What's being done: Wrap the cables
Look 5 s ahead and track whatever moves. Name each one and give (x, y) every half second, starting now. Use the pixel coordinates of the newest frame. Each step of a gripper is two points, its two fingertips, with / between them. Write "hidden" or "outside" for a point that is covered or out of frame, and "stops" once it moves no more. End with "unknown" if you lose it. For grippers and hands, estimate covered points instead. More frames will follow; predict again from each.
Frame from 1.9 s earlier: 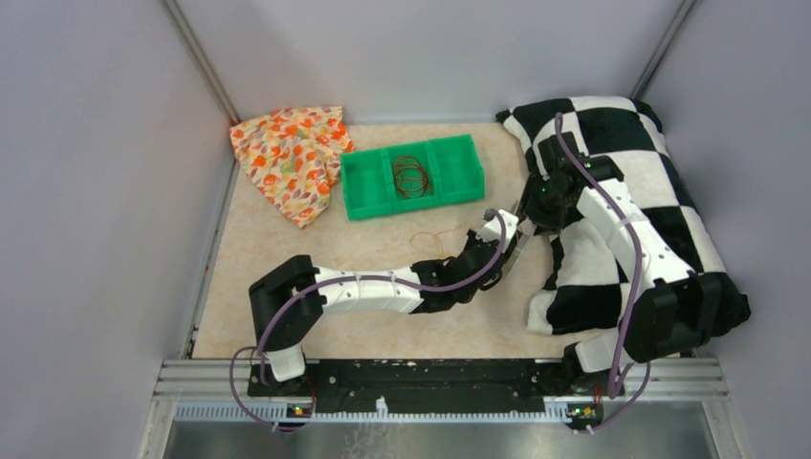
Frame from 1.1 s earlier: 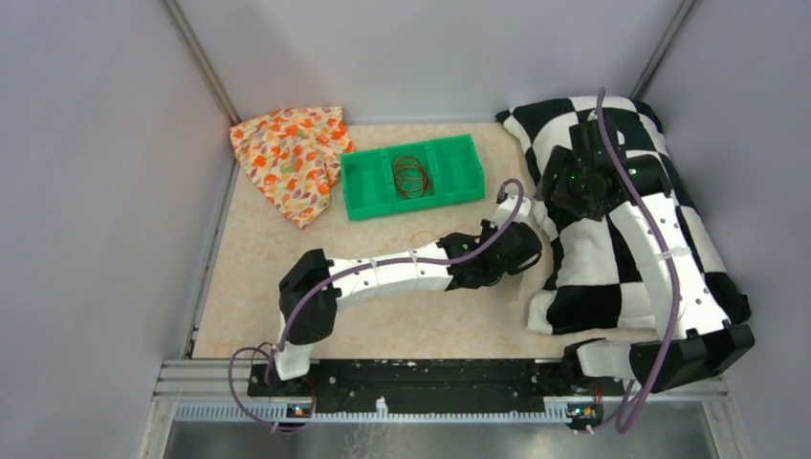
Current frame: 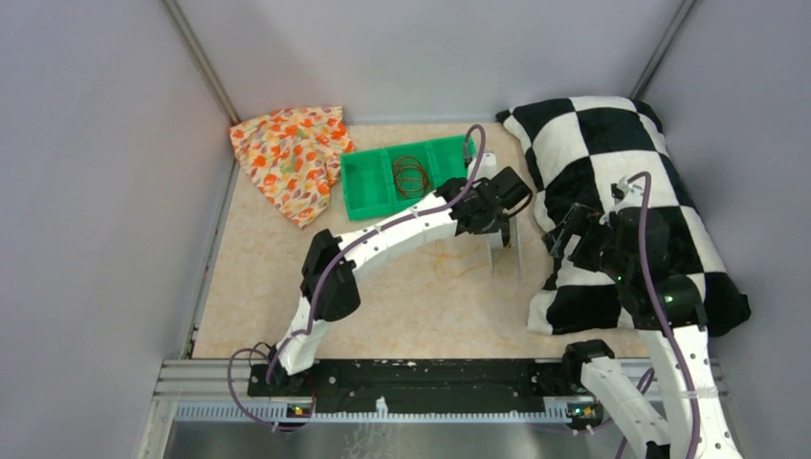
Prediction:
grey spool: (504, 242) (509, 240) (509, 236) (510, 216) (514, 187) (503, 179) (505, 204) (510, 238) (505, 256) stops
robot's left gripper: (487, 223)/(487, 223) (494, 223)/(494, 223) (496, 223)/(496, 223) (500, 219)/(500, 219) (498, 201)/(498, 201) (489, 197)/(489, 197) (488, 220)/(488, 220) (492, 253)/(492, 253) (488, 270)/(488, 270) stops
robot's right gripper: (546, 234)/(575, 244) (533, 244)/(555, 249) (520, 239)/(543, 242) (518, 236)/(540, 242) (524, 229)/(547, 238) (562, 215)/(588, 228) (568, 214)/(600, 229) (568, 221)/(601, 237) (546, 236)/(579, 253) (521, 258)/(554, 277) (516, 267)/(543, 281)

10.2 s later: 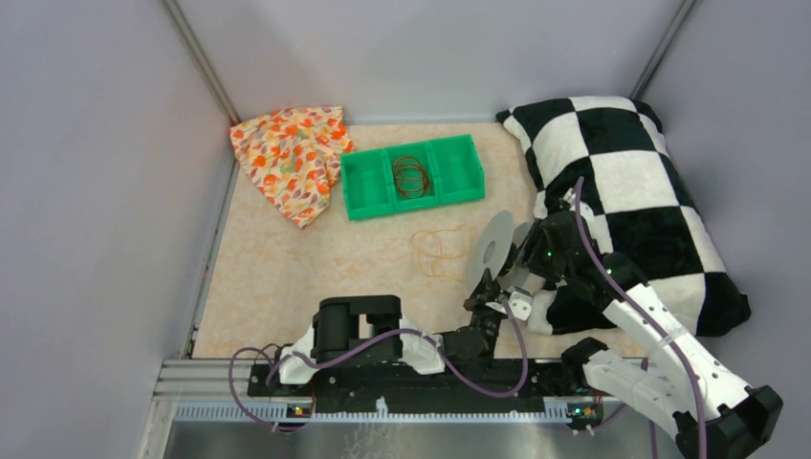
grey spool: (504, 256) (504, 256) (504, 256) (501, 255) (501, 255) (505, 255) (508, 252) (507, 243) (526, 238) (548, 244) (551, 243)
thin yellow cable: (444, 252) (444, 252) (443, 253) (441, 254) (440, 254) (441, 254) (444, 254) (448, 254) (457, 254) (473, 258) (476, 260)
robot's left gripper: (490, 270)/(490, 270) (490, 270)/(490, 270) (490, 270)/(490, 270) (487, 269)/(487, 269) (488, 269)/(488, 269) (486, 257)/(512, 267) (466, 225)/(504, 242) (430, 212)/(463, 224) (421, 241)/(453, 245) (424, 258)/(451, 264) (452, 264)/(473, 268)
robot's right gripper: (516, 254)/(532, 261) (517, 255)/(534, 262) (516, 257)/(534, 265) (519, 258)/(529, 263) (520, 259)/(520, 259) (522, 259)/(522, 259) (533, 254)/(533, 254) (531, 239)/(531, 239) (550, 238)/(550, 238) (571, 245)/(571, 245) (573, 245)/(573, 245)

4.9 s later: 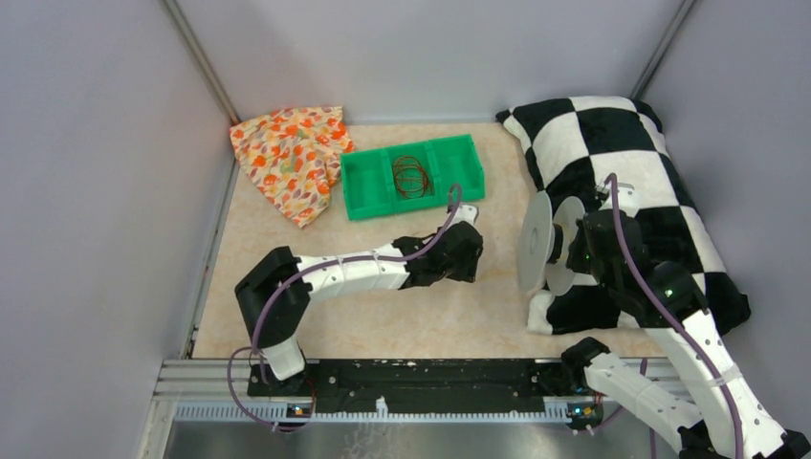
grey spool: (551, 243) (552, 243) (552, 243) (545, 239) (534, 216) (524, 191) (521, 198) (516, 218) (518, 232) (523, 249) (528, 261)
thin yellow cable: (476, 260) (476, 260) (476, 260) (477, 259) (482, 253) (490, 244) (498, 234) (522, 209) (529, 207) (533, 211) (532, 228)
robot's left gripper: (454, 263)/(474, 267) (447, 274)/(464, 272) (446, 267)/(454, 266) (449, 266)/(449, 266) (461, 229)/(461, 229) (475, 238)/(475, 238) (483, 225)/(483, 225) (517, 182)/(517, 182) (520, 162)/(520, 162) (524, 172)/(524, 172) (522, 196)/(522, 196)
robot's right gripper: (573, 245)/(573, 245) (574, 245)/(574, 245) (573, 245)/(573, 245) (567, 244)/(567, 244) (560, 205)/(560, 205) (545, 190)/(545, 190) (541, 195)/(541, 195) (536, 212)/(536, 212) (537, 224)/(537, 224) (540, 241)/(540, 241) (551, 266)/(551, 266)

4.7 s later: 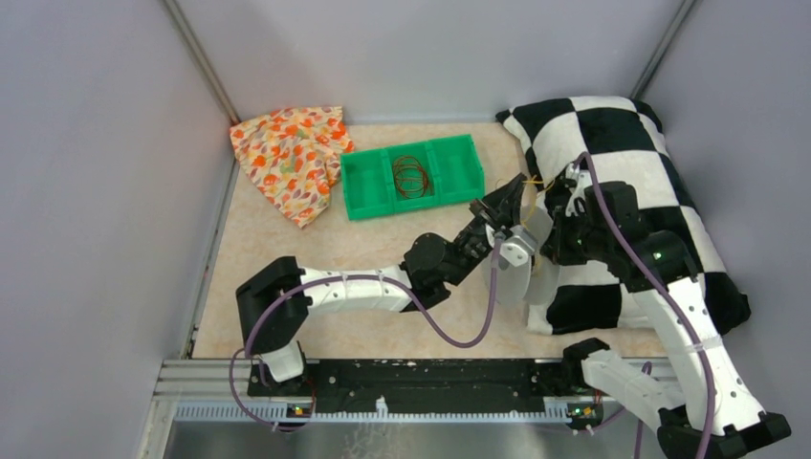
grey spool: (526, 256) (529, 264) (531, 267) (531, 249) (522, 232) (517, 228) (517, 223) (518, 219) (518, 217) (517, 213) (515, 210)
thin yellow cable: (535, 216) (530, 234) (530, 252) (532, 262) (516, 258) (512, 251) (512, 248) stops
robot's left gripper: (525, 177)/(525, 177) (519, 201)/(519, 202) (484, 175)/(507, 201) (438, 159)/(470, 178) (430, 240)/(459, 260) (438, 274)/(463, 301) (463, 274)/(485, 301) (477, 261)/(503, 286) (477, 260)/(503, 281) (467, 270)/(496, 290) (479, 263)/(500, 275)
robot's right gripper: (542, 249)/(542, 249) (551, 264)/(551, 264) (554, 261)/(554, 261) (555, 245)/(555, 245) (542, 225)/(542, 225) (536, 224)/(536, 224) (537, 220)/(537, 220) (539, 218)/(539, 218) (542, 213)/(542, 213) (541, 210)/(541, 210) (539, 207)/(539, 207)

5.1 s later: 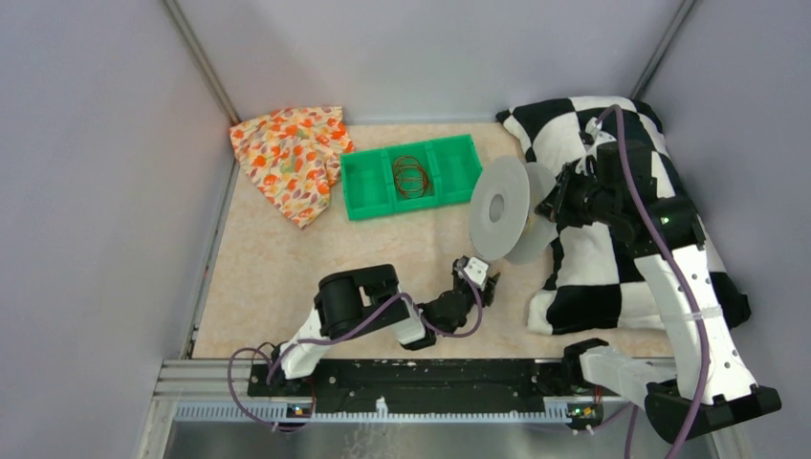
grey spool: (514, 210) (513, 210) (514, 210) (515, 213) (519, 212) (517, 223) (511, 236) (495, 248) (492, 263) (498, 279) (500, 290)
thin yellow cable: (512, 242) (512, 242) (511, 245) (507, 254) (497, 281) (498, 283) (512, 237) (520, 193) (500, 167) (487, 158) (481, 172)
robot's left gripper: (479, 262)/(499, 273) (475, 261)/(492, 270) (487, 269)/(487, 269) (494, 287)/(494, 287) (470, 351)/(470, 351) (482, 324)/(482, 324) (504, 248)/(504, 248) (526, 174)/(526, 174) (503, 83)/(503, 83) (472, 45)/(472, 45) (458, 33)/(458, 33)
robot's right gripper: (538, 207)/(538, 207) (538, 207)/(538, 207) (538, 207)/(538, 207) (540, 212)/(540, 212) (543, 206)/(543, 206) (538, 223)/(538, 223) (533, 231)/(533, 231) (516, 244)/(516, 244) (512, 258)/(512, 258) (517, 271)/(517, 271) (519, 282)/(519, 282)

